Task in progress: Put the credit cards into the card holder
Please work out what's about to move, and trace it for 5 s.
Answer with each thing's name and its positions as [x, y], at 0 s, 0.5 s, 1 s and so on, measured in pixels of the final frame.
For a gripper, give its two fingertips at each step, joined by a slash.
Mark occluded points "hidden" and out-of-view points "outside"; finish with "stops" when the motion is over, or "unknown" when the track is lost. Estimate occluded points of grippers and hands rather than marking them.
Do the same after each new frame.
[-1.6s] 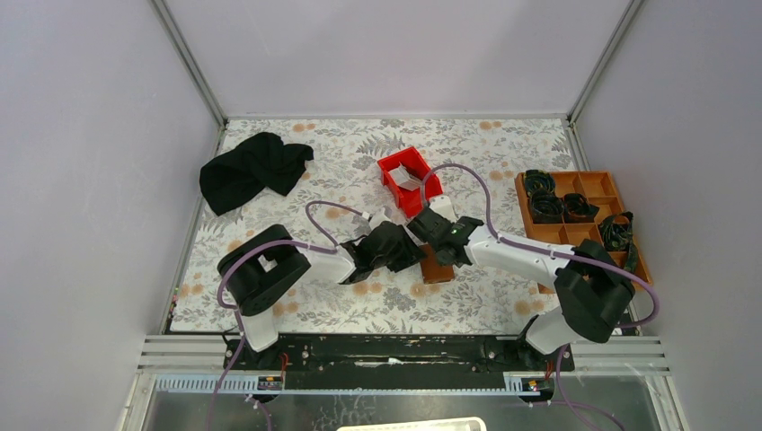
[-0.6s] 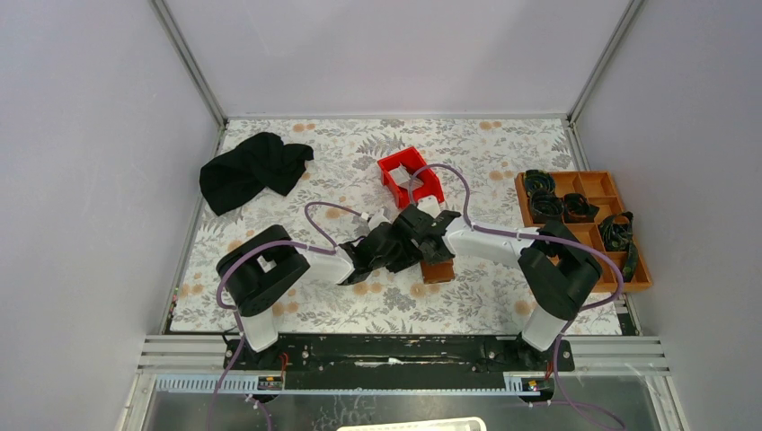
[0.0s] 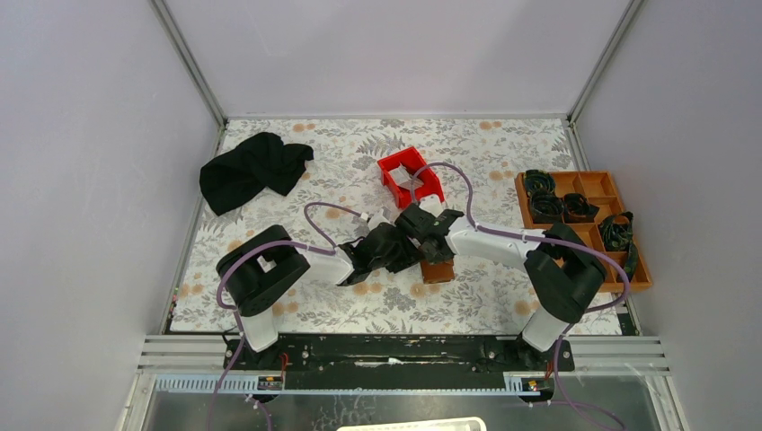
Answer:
brown leather card holder: [436, 263] [435, 263] [435, 263] [435, 263] [435, 263] [435, 263] [435, 264] [435, 266] [436, 270] [440, 273] [446, 276]
robot's left gripper: [416, 260]/[423, 255] [416, 260]/[423, 255] [417, 259]/[424, 255] [417, 259]/[425, 255] [418, 259]/[425, 255] [418, 259]/[424, 255] [417, 259]/[424, 255] [417, 259]/[424, 256] [417, 259]/[424, 256] [411, 272]/[419, 269] [423, 276]/[430, 275]

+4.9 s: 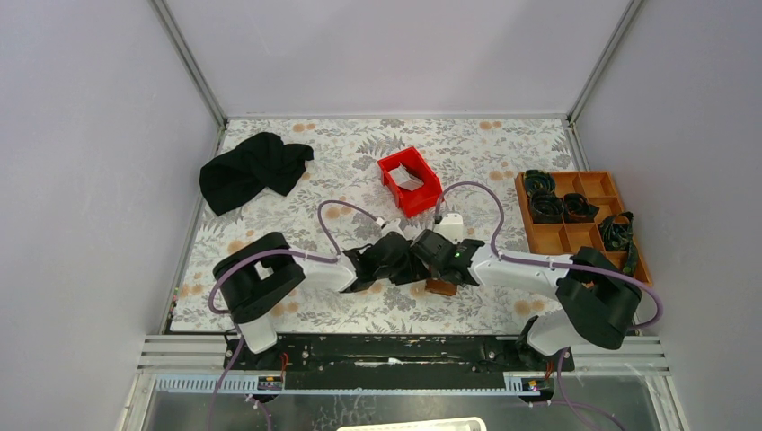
brown leather card holder: [445, 276] [449, 277] [453, 279] [453, 279] [454, 279] [454, 279] [454, 279] [457, 279] [460, 280] [451, 277] [439, 273]
robot's right gripper: [444, 268]/[444, 268] [451, 270]/[452, 270] [456, 271]/[458, 271] [448, 262]/[452, 262] [449, 265]/[455, 265] [453, 270]/[459, 270] [453, 272]/[459, 271] [457, 275]/[464, 275] [469, 278]/[469, 278] [471, 279]/[471, 279] [456, 264]/[456, 264]

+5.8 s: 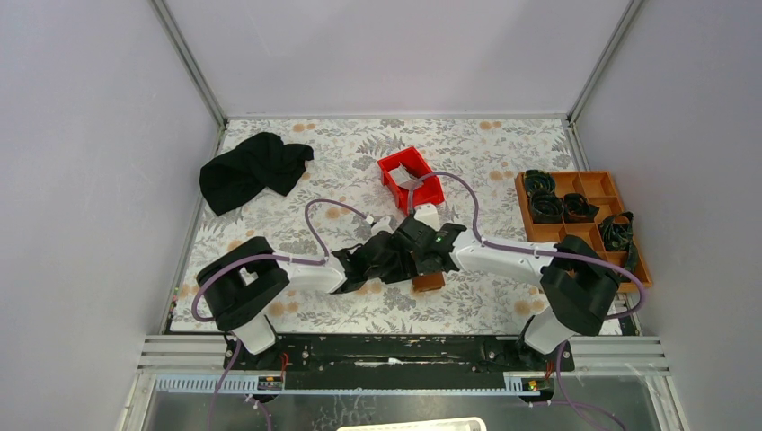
robot's right gripper: [429, 264]/[429, 264] [426, 266]/[426, 266] [425, 268]/[425, 268] [425, 267]/[426, 267] [423, 266]/[426, 265] [427, 255]/[428, 255] [442, 263]/[442, 263] [442, 264]/[442, 264] [443, 259]/[447, 260] [447, 271]/[454, 274] [447, 266]/[453, 271]

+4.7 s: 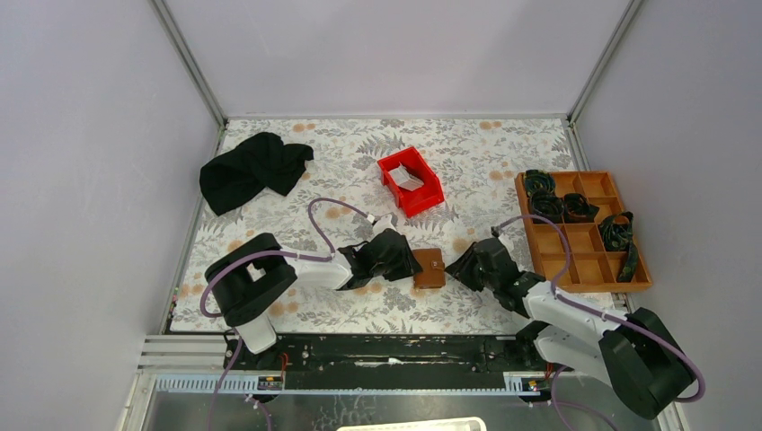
robot's right gripper: [447, 268]/[453, 272] [447, 263]/[453, 269] [438, 258]/[444, 265] [439, 261]/[446, 267] [434, 260]/[441, 266] stops

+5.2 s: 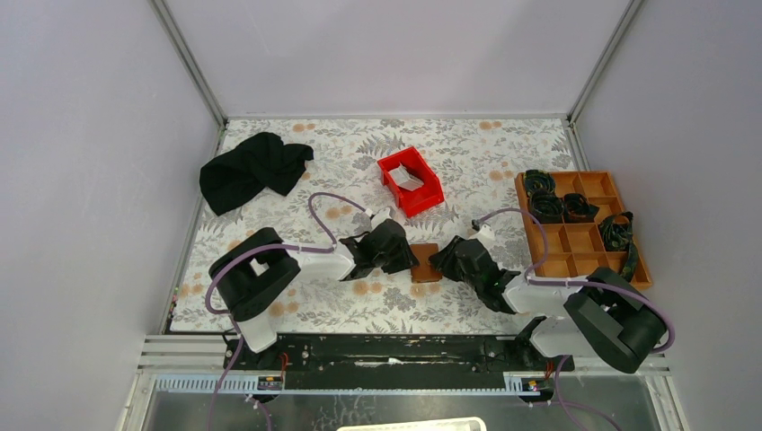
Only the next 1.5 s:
robot's left gripper: [410, 265]/[417, 263] [402, 261]/[415, 257] [372, 239]/[399, 233] [331, 236]/[363, 226]
robot's right gripper: [432, 261]/[438, 263] [428, 263]/[443, 267] [427, 244]/[457, 246] [450, 234]/[485, 237]

